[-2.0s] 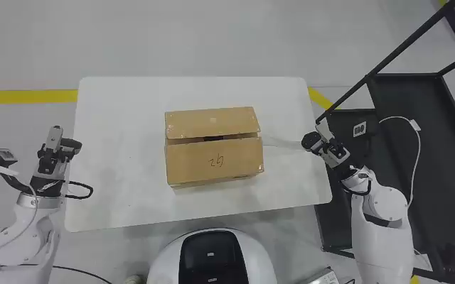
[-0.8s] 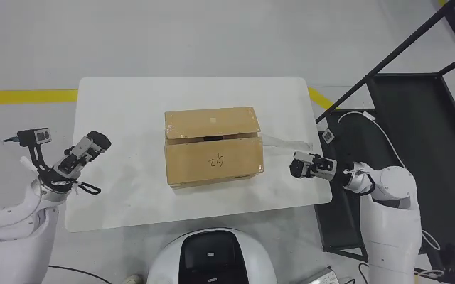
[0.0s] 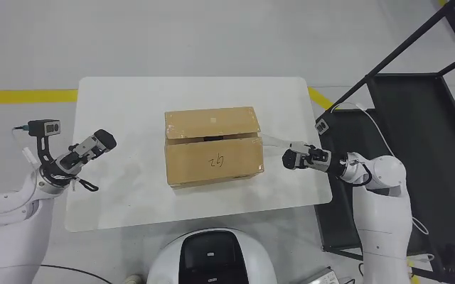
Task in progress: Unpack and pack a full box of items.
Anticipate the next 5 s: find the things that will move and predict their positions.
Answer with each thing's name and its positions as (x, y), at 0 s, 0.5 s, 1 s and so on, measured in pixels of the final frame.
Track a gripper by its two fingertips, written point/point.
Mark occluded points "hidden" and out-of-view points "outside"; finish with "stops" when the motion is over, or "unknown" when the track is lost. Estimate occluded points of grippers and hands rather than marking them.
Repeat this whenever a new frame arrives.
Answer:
brown cardboard box: (213, 148) (213, 148) (213, 148) (213, 148) (213, 148) (214, 154) (215, 161) (215, 162) (214, 154) (213, 148) (214, 148)
robot's left gripper: (114, 134)/(92, 141) (125, 136)/(105, 144) (127, 134)/(109, 139) (147, 146)/(130, 153) (147, 149)/(126, 153) (148, 158)/(124, 160) (164, 157)/(143, 153) (171, 135)/(151, 127) (169, 100)/(146, 84) (169, 94)/(152, 76) (165, 90)/(153, 71)
robot's right gripper: (292, 145)/(281, 157) (272, 157)/(266, 162) (268, 160)/(263, 162) (259, 152)/(263, 149) (255, 143)/(252, 143) (259, 175)/(249, 172) (254, 211)/(248, 203) (256, 220)/(251, 211) (253, 228)/(251, 215) (247, 221)/(248, 206) (236, 221)/(241, 208)

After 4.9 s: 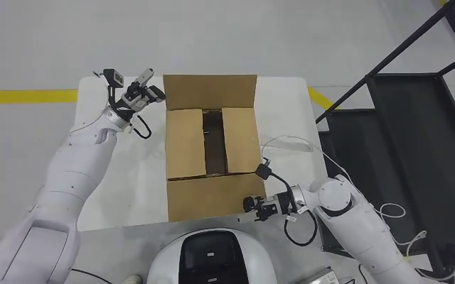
robot's left gripper: (164, 89)/(150, 70) (173, 100)/(171, 82) (163, 84)/(152, 66) (181, 86)/(179, 69) (177, 94)/(184, 76) (167, 91)/(169, 72) (149, 82)/(131, 65) (144, 112)/(116, 98) (143, 112)/(116, 98) (148, 118)/(124, 104) (151, 121)/(130, 107)
robot's right gripper: (240, 221)/(243, 207) (233, 216)/(242, 204) (232, 214)/(239, 198) (233, 212)/(241, 197) (233, 209)/(242, 194) (228, 213)/(244, 196) (222, 186)/(236, 175) (202, 165)/(223, 159) (201, 164)/(221, 156) (203, 127)/(215, 136) (221, 113)/(217, 133)

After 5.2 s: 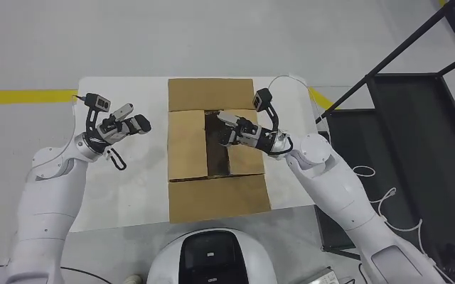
brown cardboard box: (215, 151) (215, 151) (215, 151) (210, 151) (204, 152) stops
robot's left gripper: (151, 120)/(129, 106) (149, 119)/(127, 105) (146, 119)/(124, 105) (124, 103)/(92, 89) (105, 102)/(60, 89) (127, 121)/(95, 101) (139, 138)/(129, 122) (151, 150)/(142, 136) (158, 113)/(141, 104) (205, 134)/(210, 129) (203, 110)/(213, 117)
robot's right gripper: (220, 113)/(217, 133) (206, 121)/(215, 140) (189, 142)/(210, 155) (173, 138)/(185, 153) (124, 150)/(143, 161) (116, 162)/(142, 170) (157, 127)/(172, 141) (222, 117)/(224, 134) (248, 128)/(244, 143) (283, 128)/(272, 143) (278, 129)/(266, 143)

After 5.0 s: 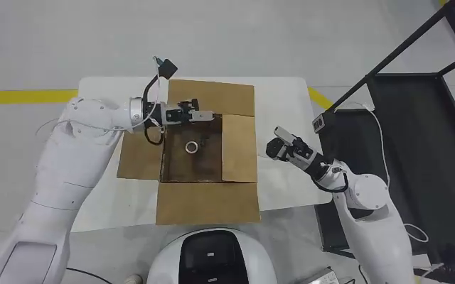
brown cardboard box: (201, 152) (201, 152) (201, 152) (201, 152) (202, 152) (204, 152) (206, 151) (207, 151) (207, 151) (216, 153) (216, 153)
robot's left gripper: (203, 110)/(213, 117) (226, 130)/(237, 128) (222, 128)/(234, 125) (230, 130)/(242, 124) (248, 123)/(251, 110) (220, 101)/(215, 90) (172, 115)/(165, 112) (126, 122)/(115, 115) (115, 148)/(117, 137) (143, 160)/(139, 153) (107, 136)/(97, 126)
robot's right gripper: (278, 129)/(266, 143) (270, 137)/(259, 155) (260, 142)/(252, 162) (235, 163)/(233, 185) (222, 164)/(226, 184) (272, 145)/(273, 166) (273, 151)/(281, 173) (259, 134)/(271, 151) (204, 138)/(229, 137) stops

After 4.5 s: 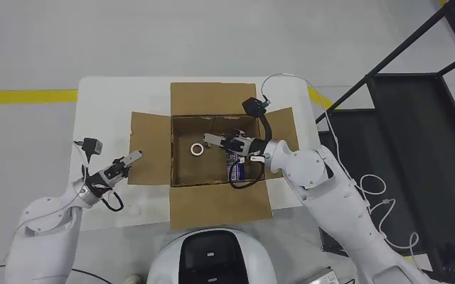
robot's left gripper: (143, 160)/(139, 153) (107, 136)/(97, 126) (102, 129)/(85, 120) stops
robot's right gripper: (204, 138)/(229, 137) (203, 138)/(229, 137) (213, 153)/(247, 135) (211, 157)/(244, 141) (212, 162)/(246, 148) (211, 162)/(246, 148) (211, 162)/(246, 148) (211, 161)/(246, 148) (216, 158)/(250, 148) (219, 162)/(253, 154) (218, 163)/(250, 156)

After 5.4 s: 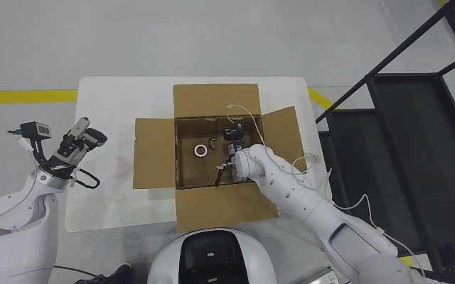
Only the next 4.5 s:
brown cardboard box: (220, 155) (220, 155) (220, 155) (220, 155) (220, 155) (217, 155) (211, 155) (206, 155) stops
spray can with red cap: (237, 159) (239, 148) (244, 128) (247, 122) (248, 120) (248, 120) (248, 120) (249, 115) (255, 91) (256, 86)
silver metal ring: (200, 151) (200, 151) (200, 151) (200, 151) (200, 151) (198, 151) (193, 151) (189, 151) stops
small metal fitting: (212, 143) (212, 143) (212, 143) (212, 143) (212, 143) (209, 144) (205, 144) stops
robot's left gripper: (102, 129)/(85, 120) (102, 129)/(85, 120) (102, 129)/(85, 120) (106, 133)/(92, 123) (137, 152)/(127, 142) (146, 150)/(144, 146) (129, 142)/(129, 142) (125, 147)/(121, 138) (124, 151)/(117, 138) (124, 151)/(117, 138)
robot's right gripper: (225, 161)/(244, 157) (225, 150)/(245, 147) (227, 129)/(248, 125) (231, 122)/(252, 115) (231, 122)/(252, 115) (231, 122)/(252, 115) (231, 122)/(252, 115) (222, 124)/(242, 117) (240, 86)/(258, 83) (240, 86)/(258, 83)

